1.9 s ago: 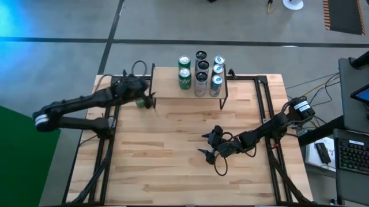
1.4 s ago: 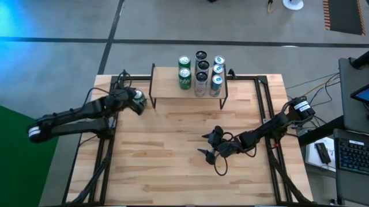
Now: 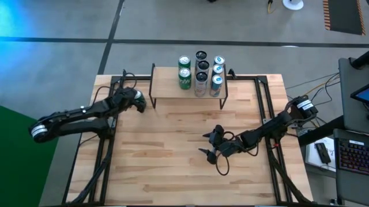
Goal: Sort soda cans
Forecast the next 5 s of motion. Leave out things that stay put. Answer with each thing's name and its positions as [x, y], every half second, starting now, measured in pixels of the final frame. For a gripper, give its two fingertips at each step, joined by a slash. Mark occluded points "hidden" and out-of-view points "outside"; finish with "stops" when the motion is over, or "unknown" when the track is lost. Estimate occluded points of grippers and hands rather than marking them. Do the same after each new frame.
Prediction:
green soda can: [139, 99] [137, 100] [139, 106] [148, 113] [165, 110] [178, 97] [179, 95] [178, 92] [178, 90] stops
robot's left gripper: [135, 93]/[143, 98] [131, 92]/[140, 98] [135, 100]/[143, 107] [143, 109]/[149, 118] [162, 101]/[170, 112] [176, 86]/[184, 96] [176, 86]/[184, 96] [175, 84]/[183, 93] [174, 83]/[182, 92] stops
robot's right gripper: [199, 148]/[202, 136] [200, 150]/[203, 138] [208, 147]/[212, 135] [211, 148]/[215, 137] [212, 148]/[216, 137] stops

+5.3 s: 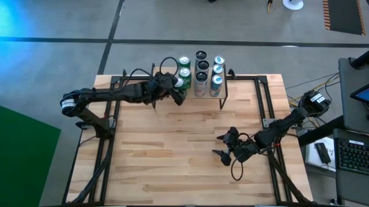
robot's left gripper: [176, 79]/[185, 87] [178, 78]/[187, 86] [178, 77]/[188, 86] [171, 74]/[180, 86] [161, 105]/[166, 119] [157, 112]/[159, 123] [148, 113]/[149, 116] [149, 109]/[149, 109] [147, 109]/[147, 109] [143, 109]/[143, 109] [143, 110]/[143, 111]
robot's right gripper: [212, 150]/[216, 139] [212, 149]/[216, 137] [211, 148]/[216, 137] [211, 142]/[217, 132] [210, 147]/[214, 135] [205, 148]/[205, 135] [222, 125]/[222, 123] [229, 115]/[229, 114] [232, 115]/[232, 115] [235, 117]/[235, 117] [233, 120]/[233, 120]

